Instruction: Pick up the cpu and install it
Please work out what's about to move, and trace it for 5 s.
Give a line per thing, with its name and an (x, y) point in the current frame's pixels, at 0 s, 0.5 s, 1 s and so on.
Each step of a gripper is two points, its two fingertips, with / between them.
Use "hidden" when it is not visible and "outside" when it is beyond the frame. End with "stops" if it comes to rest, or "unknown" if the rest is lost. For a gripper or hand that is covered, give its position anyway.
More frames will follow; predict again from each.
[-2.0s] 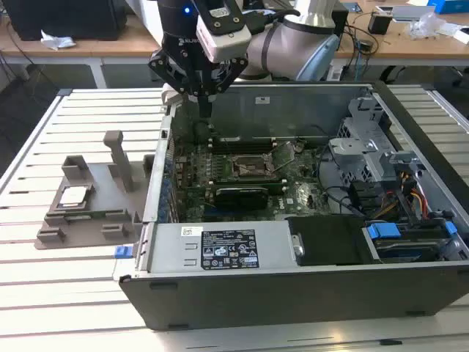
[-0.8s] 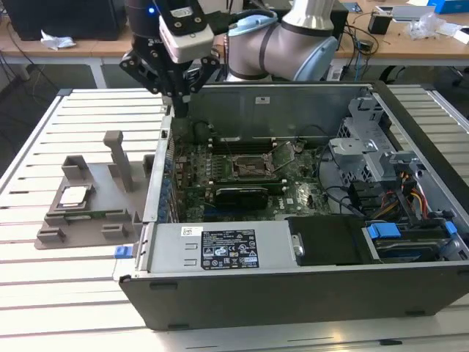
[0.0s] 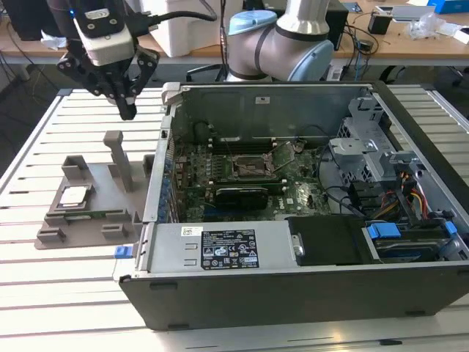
gripper: (135, 125)/(135, 125) (111, 125)/(111, 125) (84, 127)/(83, 127) (63, 128)/(62, 128) (34, 129)/(33, 129) (21, 125)/(21, 125) (19, 124)/(19, 124) (12, 124)/(11, 124) stops

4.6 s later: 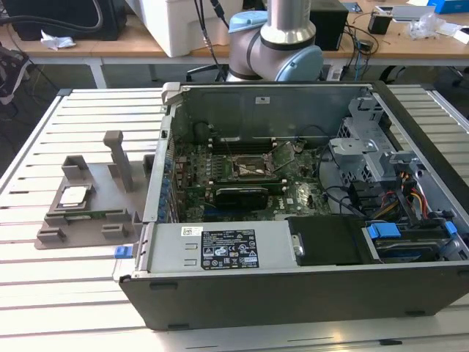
gripper: (11, 124)/(11, 124) (11, 124)/(11, 124) (13, 124)/(10, 124) (23, 123)/outside (30, 121)/outside (35, 126)/outside (39, 132)/outside (42, 137)/(2, 138) (46, 143)/(6, 144) (51, 151)/(12, 152) (54, 157)/(16, 158)

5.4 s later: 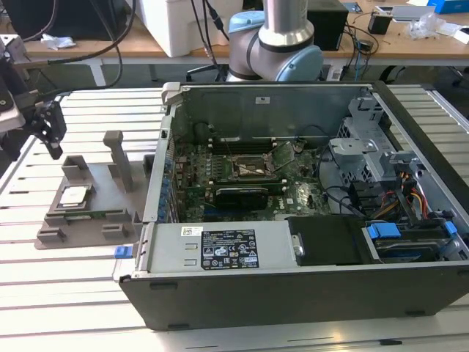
gripper: (57, 161)/(20, 162) (59, 165)/(23, 167) (63, 171)/(27, 172) (66, 175)/(31, 177) (68, 179)/(34, 181) (70, 182)/(36, 184) (71, 185)/(38, 186) (73, 188)/(40, 189) (75, 191)/(42, 192) (79, 191)/(46, 193) (84, 192)/(51, 194)

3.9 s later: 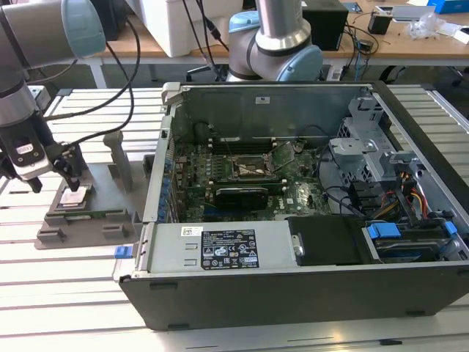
gripper: (75, 190)/(42, 191) (78, 191)/(45, 193) (83, 192)/(50, 193) (86, 193)/(54, 195) (87, 195)/(55, 197) (89, 196)/(58, 198) (90, 197)/(58, 199) (86, 198)/(63, 199) (86, 198)/(63, 199) (85, 196)/(62, 198) (82, 192)/(59, 193)

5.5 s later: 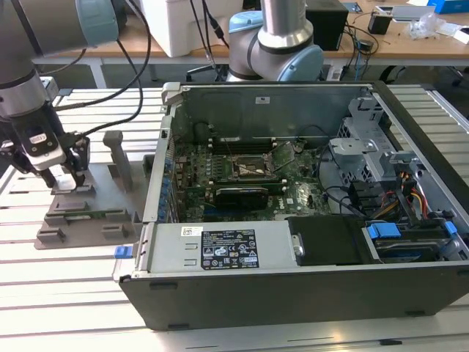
silver square CPU: (64, 183) (63, 181) (61, 178) (60, 176) (58, 174) (56, 170) (54, 166) (51, 162) (48, 157) (46, 153) (43, 149)
gripper: (80, 186)/(56, 187) (78, 183)/(54, 185) (77, 181)/(52, 182) (76, 179)/(51, 180) (74, 177)/(49, 178) (73, 174)/(48, 176) (71, 170)/(45, 172) (68, 166)/(42, 168) (66, 163)/(40, 164) (64, 159)/(37, 160) (62, 155)/(35, 156)

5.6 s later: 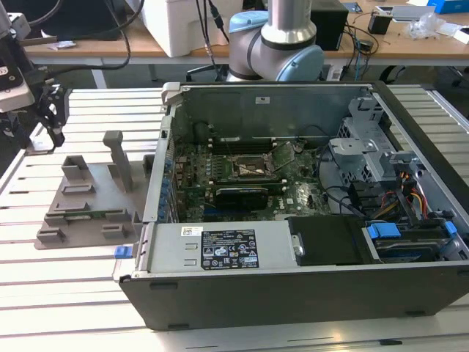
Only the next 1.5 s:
silver square CPU: (40, 144) (32, 130) (25, 116) (18, 106)
gripper: (58, 149)/(30, 150) (55, 144)/(27, 145) (48, 131)/(18, 132) (37, 114)/(6, 115)

